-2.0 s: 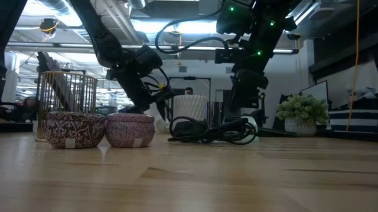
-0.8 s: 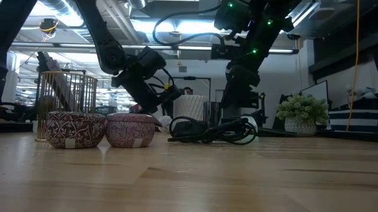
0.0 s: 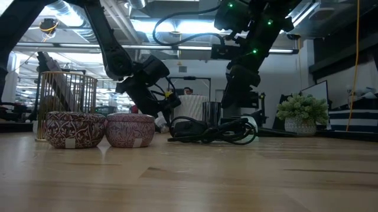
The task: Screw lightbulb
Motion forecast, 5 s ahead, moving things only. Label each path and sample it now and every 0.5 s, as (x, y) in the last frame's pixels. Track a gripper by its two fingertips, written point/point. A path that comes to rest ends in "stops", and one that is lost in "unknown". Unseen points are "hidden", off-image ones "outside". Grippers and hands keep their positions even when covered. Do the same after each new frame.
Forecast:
white light bulb: (162, 123) (163, 118) (162, 95) (160, 61) (157, 25) (141, 9) (117, 21) (128, 46) (148, 37) (181, 33) (200, 42)
robot's left gripper: (162, 130)/(169, 126) (165, 128)/(172, 124) (163, 109)/(170, 105) (162, 74)/(168, 69) (156, 32)/(161, 27) (140, 15)/(143, 8) (110, 30)/(113, 24) (127, 53)/(129, 45) (147, 49)/(148, 40) (180, 47)/(184, 39) (204, 62)/(209, 56)
robot's right gripper: (223, 107)/(223, 103) (229, 105)/(230, 99) (237, 92)/(238, 85) (241, 82)/(242, 76) (249, 64)/(250, 60) (274, 40)/(276, 39) (288, 38)/(291, 42) (250, 50)/(252, 59) (231, 54)/(234, 63) (226, 56)/(230, 65) (226, 56)/(230, 65)

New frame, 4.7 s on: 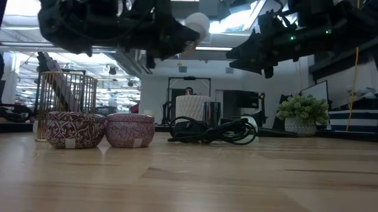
white light bulb: (194, 32) (203, 49) (213, 66) (207, 74) (207, 77) (207, 79) (209, 81) (213, 83) (215, 84) stops
robot's left gripper: (194, 44)/(198, 36) (206, 74)/(211, 69) (211, 77)/(216, 73) (208, 87)/(214, 83) (208, 90)/(213, 87) (208, 90)/(213, 87) (210, 92)/(215, 89) (213, 98)/(219, 96) (213, 100)/(218, 98) (216, 95)/(222, 93) (214, 102)/(220, 100)
robot's right gripper: (226, 56)/(230, 65) (226, 57)/(231, 65) (224, 61)/(229, 69) (216, 62)/(222, 70) (217, 63)/(222, 69) (215, 45)/(219, 54) stops

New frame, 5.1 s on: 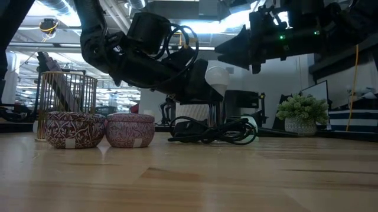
robot's left gripper: (214, 102)/(220, 100) (214, 102)/(220, 101) (214, 103)/(220, 101) (214, 103)/(220, 101) (214, 103)/(220, 101) (214, 103)/(220, 101) (214, 102)/(220, 101) (211, 103)/(220, 101) (213, 99)/(223, 97) (212, 95)/(222, 92) (204, 93)/(214, 90)
robot's right gripper: (215, 50)/(218, 58) (215, 60)/(219, 67) (210, 54)/(213, 61) (209, 64)/(209, 65) (208, 68)/(208, 69) stops

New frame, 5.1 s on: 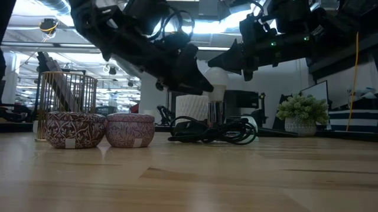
robot's left gripper: (202, 92)/(211, 89) (199, 76)/(206, 70) (205, 69)/(208, 65) (208, 64)/(209, 64) (212, 61)/(212, 61) (212, 73)/(212, 73) (209, 77)/(209, 77) (205, 80)/(205, 80) (200, 82)/(200, 82) (196, 79)/(196, 79) (205, 61)/(205, 61)

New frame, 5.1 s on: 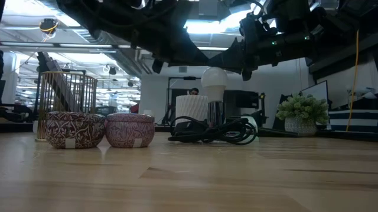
coiled black power cord: (213, 131) (213, 131) (213, 131) (212, 131) (211, 131) (211, 131) (211, 131) (211, 131) (206, 131) (198, 130) (198, 130)
robot's left gripper: (207, 62)/(207, 62) (214, 74)/(214, 74) (207, 80)/(207, 80) (202, 83)/(202, 83) (198, 85)/(198, 85) (200, 58)/(200, 58) (208, 55)/(208, 55) (213, 72)/(213, 72) (207, 79)/(207, 79) (203, 80)/(203, 80) (201, 83)/(201, 83)
robot's right gripper: (208, 71)/(208, 71) (208, 71)/(208, 71) (208, 71)/(209, 71) (208, 71)/(209, 71) (208, 71)/(208, 71) (208, 71)/(208, 71) (208, 71)/(208, 71) (208, 71)/(208, 71) (208, 71)/(209, 71) (216, 94)/(216, 95) (216, 87)/(216, 87)

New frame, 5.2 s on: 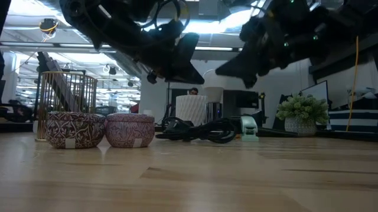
robot's left gripper: (202, 81)/(202, 81) (200, 64)/(200, 64) (187, 92)/(187, 92) (197, 87)/(197, 87) (202, 79)/(202, 79) (202, 78)/(202, 78) (200, 80)/(200, 80) (197, 83)/(197, 83) (196, 81)/(196, 81) (205, 55)/(205, 55) (207, 73)/(207, 73)
robot's right gripper: (217, 73)/(216, 74) (228, 46)/(228, 47) (239, 58)/(240, 58) (231, 75)/(232, 75) (223, 80)/(223, 80) (223, 80)/(223, 80) (223, 82)/(223, 82) (225, 85)/(225, 85) (231, 76)/(231, 76) (234, 69)/(234, 69) (223, 79)/(223, 79)

